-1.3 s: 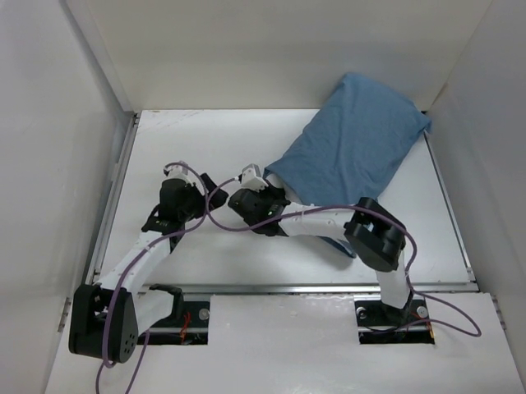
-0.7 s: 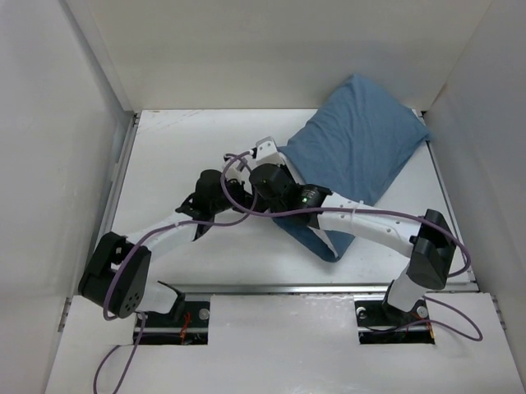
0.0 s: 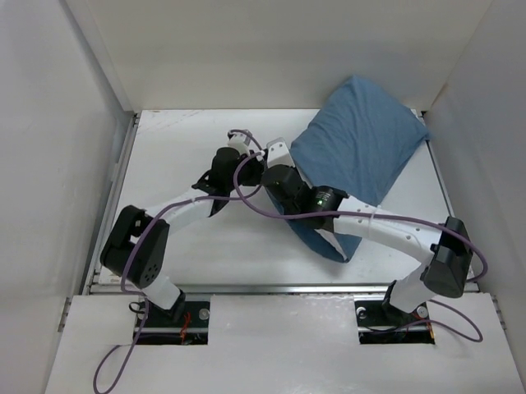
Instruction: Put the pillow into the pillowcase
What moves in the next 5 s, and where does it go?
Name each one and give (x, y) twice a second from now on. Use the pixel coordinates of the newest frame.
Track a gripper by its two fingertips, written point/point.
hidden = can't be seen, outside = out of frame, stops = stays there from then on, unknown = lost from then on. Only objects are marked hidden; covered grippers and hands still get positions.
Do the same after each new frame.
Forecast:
blue pillowcase: (352, 162) (324, 160) (312, 159) (307, 163) (306, 166) (305, 166) (313, 167) (318, 168) (316, 168) (317, 165) (296, 154)
white pillow: (351, 161) (325, 159) (312, 159) (306, 163) (306, 165) (305, 165) (313, 167) (318, 168) (317, 168) (319, 167) hidden
robot's left gripper: (265, 170)/(267, 170) (238, 184)/(239, 184) (225, 199)/(226, 198) (216, 201)/(217, 200) (200, 206)/(218, 194) (225, 210)/(231, 206) (241, 197)/(244, 196) (218, 195)/(224, 190) (206, 189)/(223, 178) (254, 189)/(255, 188) (205, 133)/(219, 127)
robot's right gripper: (284, 177)/(284, 177) (265, 183)/(266, 183) (251, 165)/(257, 166) (214, 184)/(240, 174) (218, 202)/(236, 183) (241, 194)/(251, 185) (236, 201)/(236, 201) (223, 223)/(230, 211) (252, 165)/(278, 152) (350, 119)/(376, 125) (321, 145)/(346, 148)

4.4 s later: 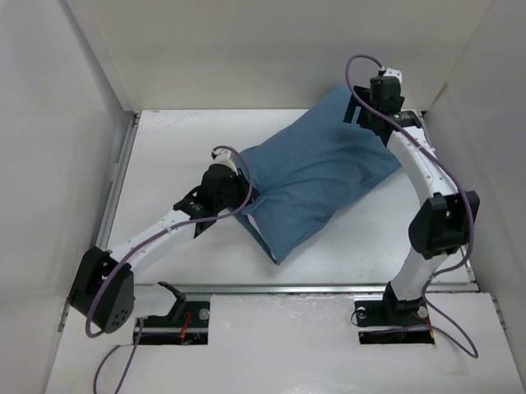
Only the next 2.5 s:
blue pillowcase: (319, 167) (298, 156) (291, 151) (292, 150) (288, 152) (288, 153)
robot's left gripper: (255, 192)/(257, 192) (214, 138)/(218, 136) (174, 157)/(200, 142) (192, 188)/(207, 179) (196, 195)/(197, 194) (183, 214)/(204, 195)
robot's right gripper: (349, 116)/(376, 122) (324, 143)/(349, 146) (329, 141)/(355, 146) (331, 137)/(358, 143) (335, 137)/(362, 145) (345, 132)/(371, 142)

